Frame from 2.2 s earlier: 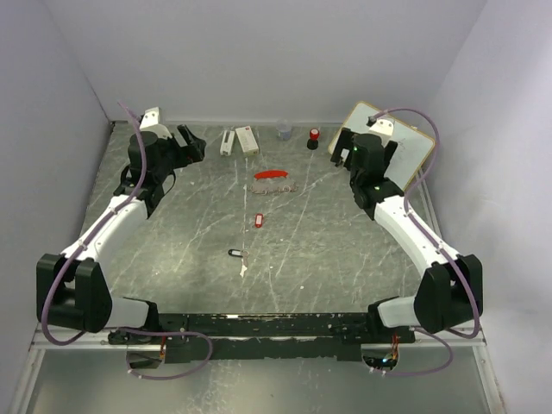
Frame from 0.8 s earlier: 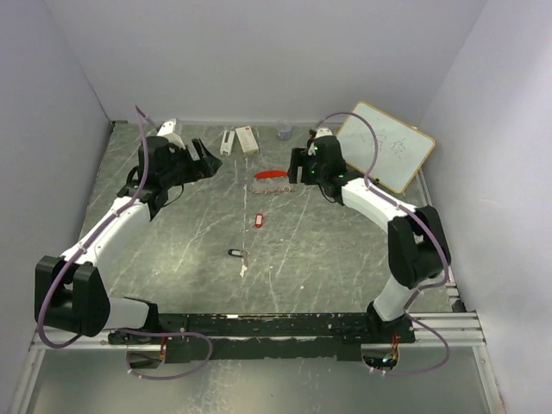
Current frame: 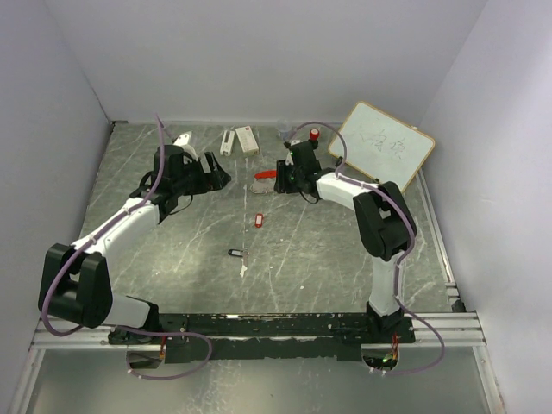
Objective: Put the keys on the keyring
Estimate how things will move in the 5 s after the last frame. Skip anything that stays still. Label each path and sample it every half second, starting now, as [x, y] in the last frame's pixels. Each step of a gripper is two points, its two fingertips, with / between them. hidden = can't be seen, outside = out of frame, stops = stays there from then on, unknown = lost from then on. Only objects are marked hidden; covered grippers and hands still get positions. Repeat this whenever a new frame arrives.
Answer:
robot's left gripper: [209, 181]/[230, 178] [209, 183]/[230, 180] [209, 184]/[230, 181] [217, 180]/[234, 178] [224, 173]/[243, 173] [248, 178]/[266, 186] [256, 170]/[274, 180] [268, 169]/[276, 174] [273, 170]/[277, 173] [270, 177]/[274, 180] [267, 172]/[270, 175]
robot's right gripper: [275, 188]/[284, 187] [275, 189]/[281, 189] [278, 188]/[280, 188] [272, 166]/[273, 166] [275, 165]/[276, 165] [275, 164]/[276, 163] [273, 159]/[274, 159] [272, 161]/[273, 161] [272, 162]/[273, 162] [270, 160]/[281, 157] [284, 152]/[298, 150]

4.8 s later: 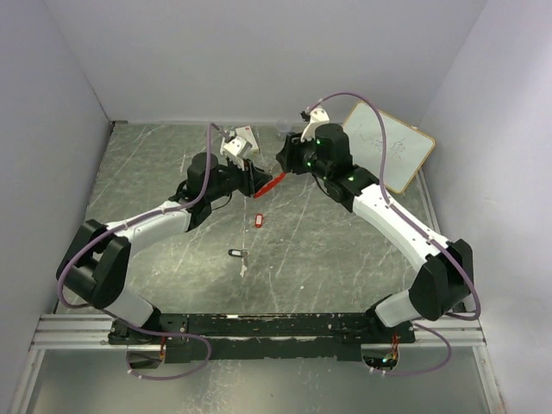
metal keyring holder with red handle: [268, 177] [267, 176] [266, 176] [265, 175] [266, 174] [268, 173] [270, 173] [275, 177] [280, 181] [283, 184] [281, 190]
robot's left gripper: [269, 174]/[272, 177] [266, 172]/[269, 175] [264, 172]/[268, 174] [264, 171]/[267, 174] [266, 171]/[269, 173] [266, 171]/[270, 173] [266, 169]/[269, 172] [258, 160]/[272, 168] [271, 159]/[277, 165] [278, 165]/[284, 172] [283, 177]/[285, 181]
robot's right gripper: [278, 156]/[291, 153] [286, 155]/[299, 153] [284, 160]/[296, 157] [279, 162]/[288, 159] [276, 165]/[284, 163] [279, 161]/[280, 161] [281, 161]/[282, 160] [287, 164]/[288, 164] [289, 163]/[290, 163] [286, 168]/[287, 167] [285, 178]/[286, 177]

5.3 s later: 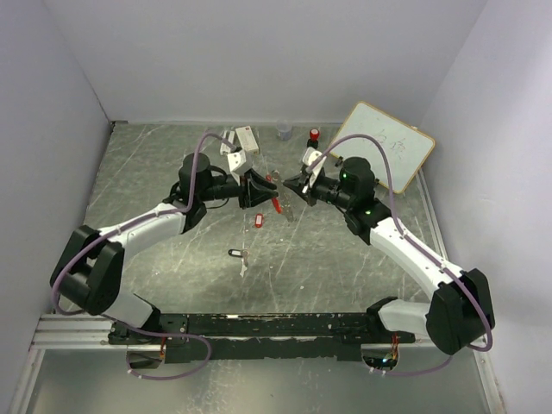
metal keyring holder with red handle: [279, 195] [280, 202] [279, 205] [278, 205] [277, 207] [278, 203] [279, 198] [279, 198] [278, 195] [277, 190] [275, 186]
robot's left gripper: [277, 188]/[278, 194] [271, 191]/[273, 198] [273, 192]/[274, 197] [276, 193]/[276, 196] [279, 197]/[279, 197] [281, 191]/[281, 191] [281, 188]/[281, 188] [280, 186]/[280, 186] [278, 183]/[278, 183] [277, 180]/[277, 180] [274, 177]/[274, 177]
robot's right gripper: [283, 183]/[284, 181] [281, 191]/[282, 189] [278, 195]/[278, 194] [278, 195]/[278, 194] [278, 195]/[279, 193] [283, 185]/[286, 179] [292, 175]/[297, 168] [292, 179]/[296, 174] [285, 187]/[288, 183] [279, 195]/[282, 192] [288, 186]/[291, 184]

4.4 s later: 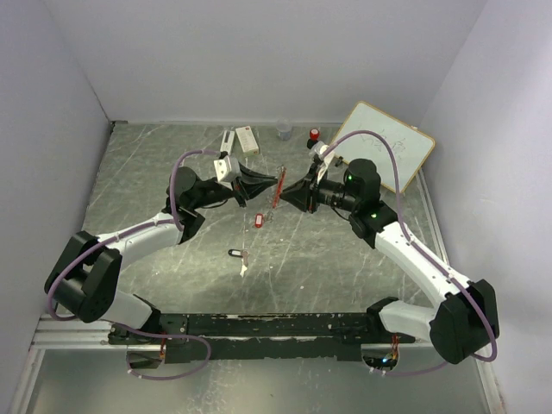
metal keyring holder with red handle: [277, 191] [275, 187] [270, 181] [267, 179] [262, 177] [254, 178] [250, 180] stops
key with red tag: [259, 220] [259, 220] [259, 220] [259, 220] [259, 220] [259, 220] [259, 220] [259, 220] [258, 221] [260, 221] [266, 209]
robot's left gripper: [277, 180]/[277, 180] [275, 178]/[275, 178] [269, 170]/[269, 170] [266, 168]/[266, 168] [261, 164]/[261, 164] [253, 167]/[253, 167] [249, 168]/[249, 168] stops
robot's right gripper: [280, 195]/[282, 191] [284, 189]/[287, 187] [294, 181]/[298, 179] [287, 182]/[290, 180] [282, 188]/[286, 187] [271, 209]/[275, 209] [267, 213]/[271, 212] [263, 212]/[268, 211] [258, 217]/[262, 216] [261, 216]/[262, 216] [269, 201]/[270, 200]

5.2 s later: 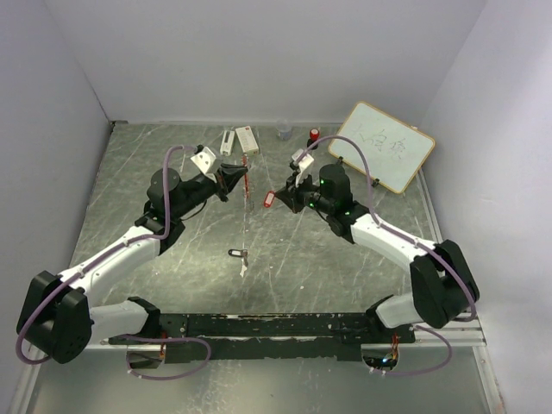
key with red tag: [269, 198] [272, 197] [274, 195] [277, 193] [271, 192] [264, 191] [259, 190] stops
robot's right gripper: [274, 194]/[275, 193] [277, 188]/[278, 187] [279, 195]/[280, 194] [276, 187]/[277, 186] [265, 182]/[266, 181] [262, 182]/[263, 181] [260, 183]/[260, 182] [258, 181]/[259, 181] stops

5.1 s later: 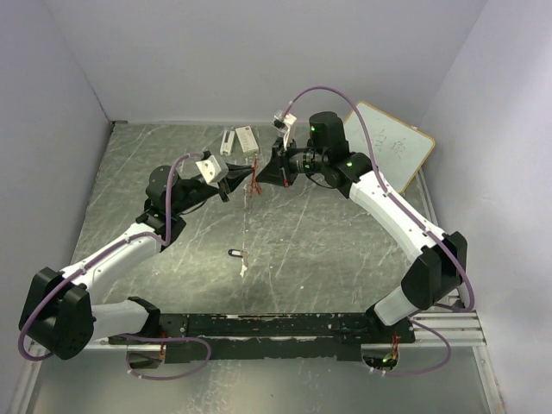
metal keyring holder with red handle: [253, 179] [252, 178] [252, 176] [250, 171] [250, 172] [252, 178] [259, 178] [262, 172] [261, 168] [268, 169] [274, 171]
key with red tag: [258, 186] [257, 187] [255, 187] [255, 186] [260, 185] [269, 180] [275, 174] [277, 168] [276, 161] [278, 159] [281, 158]
robot's left gripper: [253, 168]/[253, 168] [253, 168]/[253, 168] [253, 168]/[253, 168] [252, 167]/[252, 167] [249, 165]/[249, 165] [247, 168]/[247, 168] [246, 169]/[246, 169] [246, 170]/[246, 170] [235, 161]/[249, 176] [240, 144]/[254, 159] [260, 153]/[268, 168]
robot's right gripper: [256, 179]/[256, 178] [255, 180]/[255, 179] [255, 179]/[255, 178] [255, 178]/[255, 178] [260, 177]/[261, 176] [266, 175]/[266, 174] [268, 167]/[268, 167] [268, 160]/[269, 159] [272, 150]/[273, 149] stops

